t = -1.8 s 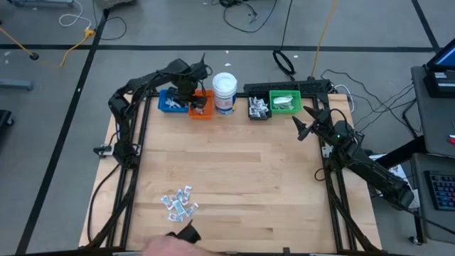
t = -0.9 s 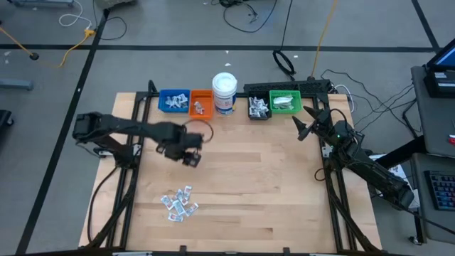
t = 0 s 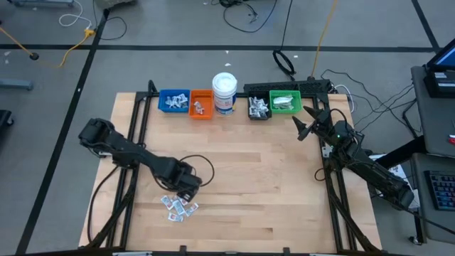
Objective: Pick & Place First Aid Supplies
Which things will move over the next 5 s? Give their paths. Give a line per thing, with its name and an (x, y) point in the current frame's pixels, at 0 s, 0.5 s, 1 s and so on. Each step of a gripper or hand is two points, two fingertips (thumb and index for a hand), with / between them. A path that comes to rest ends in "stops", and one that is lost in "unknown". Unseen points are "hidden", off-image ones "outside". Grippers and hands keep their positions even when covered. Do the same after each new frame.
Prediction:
small white-blue packet: (175, 200) (175, 199) (174, 198) (171, 190) (168, 171) (175, 139) (186, 112) (196, 102) stops
human hand: outside outside outside outside outside outside (146, 255)/(142, 246) (158, 251)/(145, 245) (157, 252)/(143, 244) outside outside
robot's left gripper: (174, 185)/(182, 191) (174, 188)/(181, 194) (177, 191)/(178, 192) (175, 186)/(175, 186) (165, 166)/(165, 166) (174, 135)/(174, 135) (188, 108)/(188, 108) (198, 95)/(199, 96) (193, 95)/(202, 97) (188, 108)/(198, 110) (174, 144)/(185, 145)

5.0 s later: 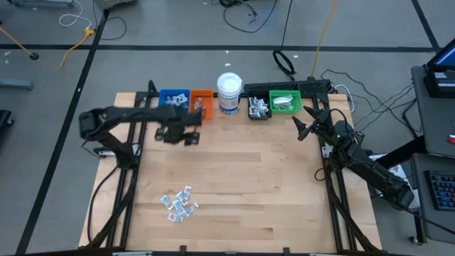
robot's left gripper: (174, 144)/(185, 145) (163, 177)/(174, 178) (163, 197)/(174, 197) (157, 199)/(169, 198) (161, 201)/(170, 201) (166, 202)/(166, 202) (163, 201)/(165, 201) (158, 205)/(168, 202) (162, 209)/(173, 206) (159, 210)/(169, 208) (166, 205)/(167, 205)

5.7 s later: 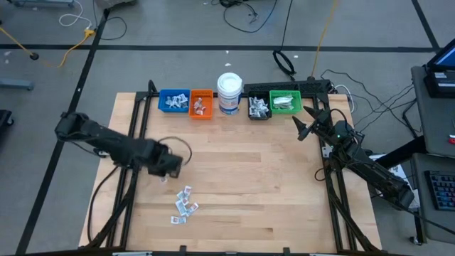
small white-blue packet: (164, 177) (176, 134) (196, 104) (200, 102) stops
small white-blue packet: (187, 193) (187, 193) (187, 193) (187, 193) (187, 193) (187, 193) (187, 193) (187, 193) (187, 193) (187, 190) (186, 184)
robot's left gripper: (161, 174)/(161, 174) (172, 134)/(172, 134) (193, 103)/(193, 103) (194, 95)/(197, 96) (190, 98)/(200, 100) (189, 122)/(200, 124) (184, 158)/(195, 160) (179, 178)/(190, 180) (182, 187)/(193, 190) (186, 188)/(193, 190) (191, 189)/(191, 189)

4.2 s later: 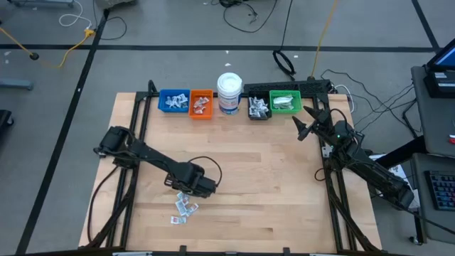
small white-blue packet: (187, 193) (187, 187) (186, 181) (184, 158) (181, 132) (188, 112) (196, 102) stops
human hand: outside outside outside outside outside (140, 248)/(147, 223) (146, 242)/(158, 203) (144, 250)/(153, 211) outside outside outside
robot's left gripper: (182, 187)/(192, 190) (189, 189)/(192, 191) (189, 181)/(189, 181) (182, 162)/(183, 162) (179, 130)/(179, 130) (188, 109)/(188, 109) (194, 98)/(196, 99) (185, 102)/(194, 105) (180, 125)/(190, 128) (172, 167)/(183, 170) (169, 191)/(180, 192)

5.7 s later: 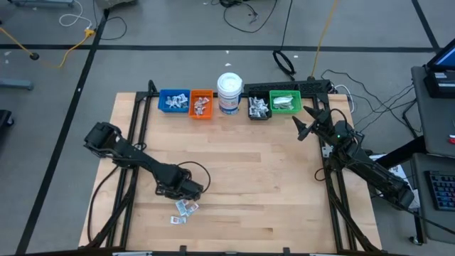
small white-blue packet: (183, 198) (179, 189) (179, 172) (184, 146) (191, 123) (197, 105) hidden hidden (198, 106) stops
robot's left gripper: (177, 196)/(186, 198) (181, 190)/(181, 190) (176, 172)/(177, 172) (182, 138)/(182, 138) (190, 111)/(190, 111) (193, 103)/(195, 103) (188, 106)/(198, 108) (191, 115)/(201, 119) (193, 164)/(202, 171) (188, 196)/(196, 204) (187, 204)/(195, 212)

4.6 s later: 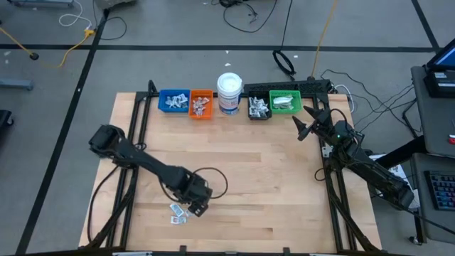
small white-blue packet: (191, 210) (189, 207) (187, 204) (184, 201) hidden (191, 112) (193, 110) (196, 108) stops
robot's left gripper: (188, 199)/(196, 207) (188, 205)/(196, 213) (192, 209)/(192, 209) (185, 193)/(185, 194) (182, 159)/(182, 159) (190, 117)/(190, 117) (193, 103)/(194, 103) (190, 100)/(198, 104) (187, 120)/(200, 122) (177, 170)/(191, 172) (170, 199)/(183, 200)

